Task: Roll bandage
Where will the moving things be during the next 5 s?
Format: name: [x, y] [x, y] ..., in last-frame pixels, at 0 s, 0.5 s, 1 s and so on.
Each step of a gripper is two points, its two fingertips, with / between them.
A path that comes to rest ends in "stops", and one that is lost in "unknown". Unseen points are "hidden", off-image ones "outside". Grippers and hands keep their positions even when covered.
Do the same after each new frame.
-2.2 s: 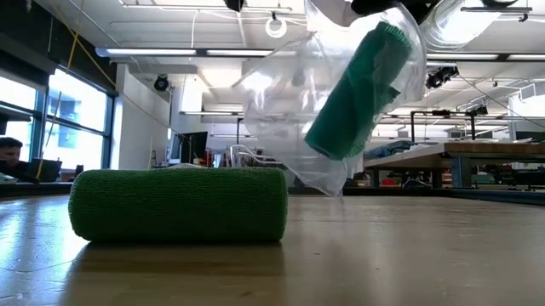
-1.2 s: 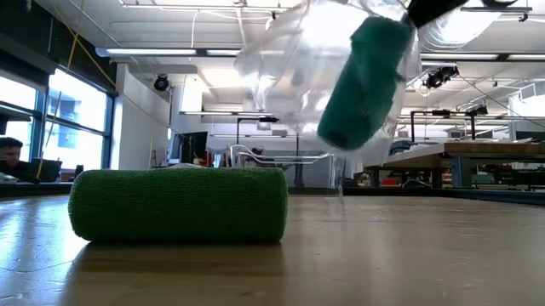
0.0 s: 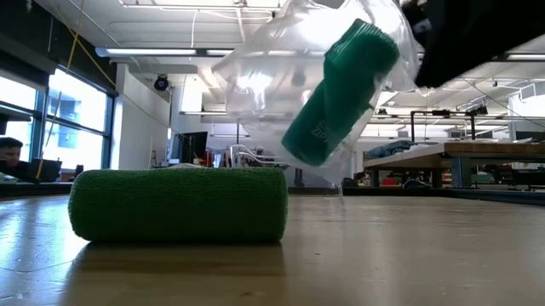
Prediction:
teal bandage roll: [340, 94] [307, 128] [324, 114] [376, 58] [385, 69] [395, 74] [388, 85] [343, 109] [289, 136] [278, 134] [266, 151]
clear zipper bag: [317, 83] [290, 104] [300, 99] [340, 60] [347, 67] [353, 73] [348, 74] [317, 92] [278, 115] [272, 116] [259, 138]
robot's left gripper: outside outside outside outside outside outside outside outside [269, 40]/[269, 40] [277, 55]/[277, 55] [258, 98]/[258, 98]
robot's right gripper: [429, 105]/[419, 104] [452, 18]/[450, 18] outside outside outside [398, 11]/[394, 14] [463, 70]/[458, 71] [462, 66]/[438, 75] [428, 58]/[411, 65] [425, 56]/[409, 62] [460, 41]/[435, 51]

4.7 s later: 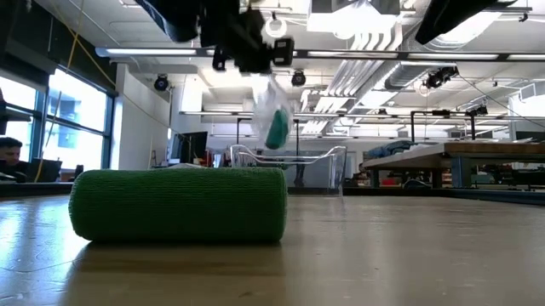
teal bandage roll: [278, 130] [258, 165] [252, 170] stops
clear zipper bag: [272, 115] [250, 153] [248, 160] stops
clear zipper bag: [189, 184] [189, 184] [189, 184] [189, 184] [189, 184] [195, 184] [213, 184] [214, 182] [232, 185] [250, 186] [253, 185]
robot's left gripper: [271, 71]/[271, 71] [238, 107]/[238, 107] [225, 120]/[231, 119] [220, 75]/[233, 73] [157, 142]/[166, 141] [228, 158]/[233, 149] [165, 141]/[161, 140] [144, 183]/[137, 192] [157, 200]/[157, 200] [215, 89]/[215, 89] [215, 142]/[209, 139]
robot's right gripper: [437, 51]/[418, 59] [456, 39]/[433, 49] [440, 45]/[421, 53] [441, 45]/[422, 54] [435, 38]/[416, 48] [430, 32]/[411, 43] [420, 23]/[403, 36] [406, 18]/[393, 30] [392, 18]/[382, 31] [307, 45]/[297, 50] [313, 102]/[300, 106]

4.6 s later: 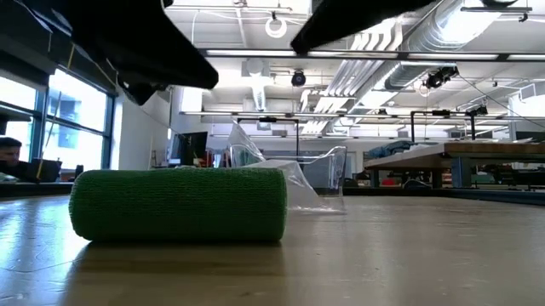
clear zipper bag: [254, 186] [253, 184] [252, 182] [279, 132] [287, 116] [294, 112] [308, 105] [326, 99] [331, 102] stops
robot's left gripper: [217, 82]/[217, 82] [213, 160]/[203, 162] [197, 220]/[195, 222] [211, 104]/[210, 99] [219, 75]/[217, 67] [228, 58]/[220, 31] outside outside outside outside outside
robot's right gripper: [304, 67]/[293, 70] [316, 100]/[301, 105] [323, 101]/[308, 106] [268, 58]/[263, 64] [262, 77]/[258, 79] [273, 98]/[273, 99] [292, 62]/[292, 62] [318, 31]/[318, 31] [327, 30]/[327, 30] stops

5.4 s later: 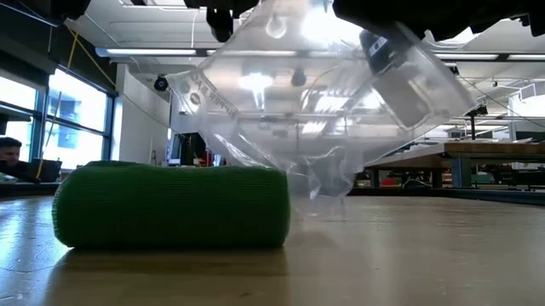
clear zipper bag: [319, 100] [322, 100] [323, 100] [329, 99] [330, 99] [318, 97] [280, 84] [261, 73] [265, 75] stops
robot's right gripper: [331, 30]/[331, 30] [330, 29]/[330, 29] [330, 29]/[330, 29] [333, 46]/[333, 46] outside outside [349, 42]/[346, 44] [391, 72]/[387, 74] outside/[340, 14] outside outside

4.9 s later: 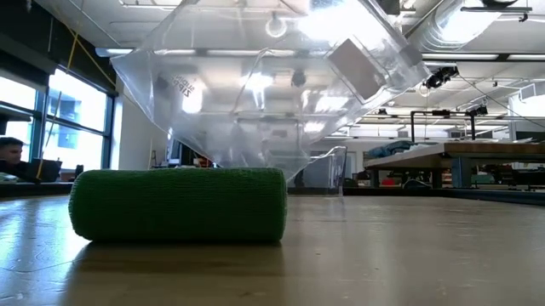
clear zipper bag: [266, 76] [269, 78] [271, 77] [273, 76] [276, 75] [278, 75] [278, 75] [278, 76] [278, 81] [270, 89] [261, 96]
robot's left gripper: outside outside outside outside outside [301, 3]/outside outside outside outside outside outside
robot's right gripper: outside outside/[314, 17] [302, 55]/[297, 62] [321, 42]/[321, 43] [313, 67]/[313, 67] [312, 65]/[312, 65] [314, 67]/[314, 67] [314, 67]/[314, 67] [314, 68]/[314, 68] [313, 67]/[313, 67] [297, 97]/[297, 97]

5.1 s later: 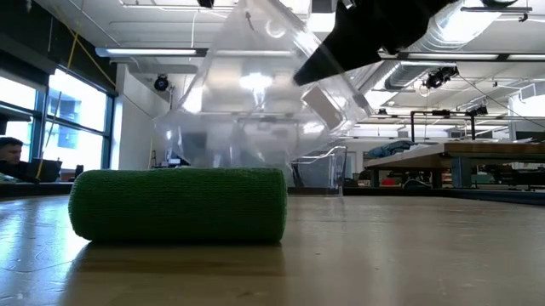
clear zipper bag: [260, 98] [261, 101] [265, 105] [276, 110] [288, 115] [268, 137] [217, 148] [195, 153] [202, 150] [227, 136] [221, 136]
green bandage roll: [178, 206] [178, 206] [178, 206] [178, 206] [178, 206] [178, 206] [178, 206] [178, 206] [197, 172] [279, 47] [293, 81]
robot's left gripper: outside [276, 19]/[281, 11] [279, 24]/[284, 10] [294, 35]/[301, 25] [277, 53]/[283, 51] [249, 98]/[249, 98] [185, 123]/[185, 123] [164, 130]/[164, 130] [166, 129]/[166, 129] [215, 112]/[215, 112] [235, 82]/[235, 82]
robot's right gripper: [296, 96]/[296, 96] [300, 62]/[300, 62] [291, 103]/[291, 103] [290, 91]/[290, 91] [295, 85]/[295, 85] [279, 121]/[280, 118] [278, 52]/[261, 83] [241, 221]/[229, 214] [240, 225]/[235, 224] [318, 50]/[317, 51] [323, 113]/[323, 113]

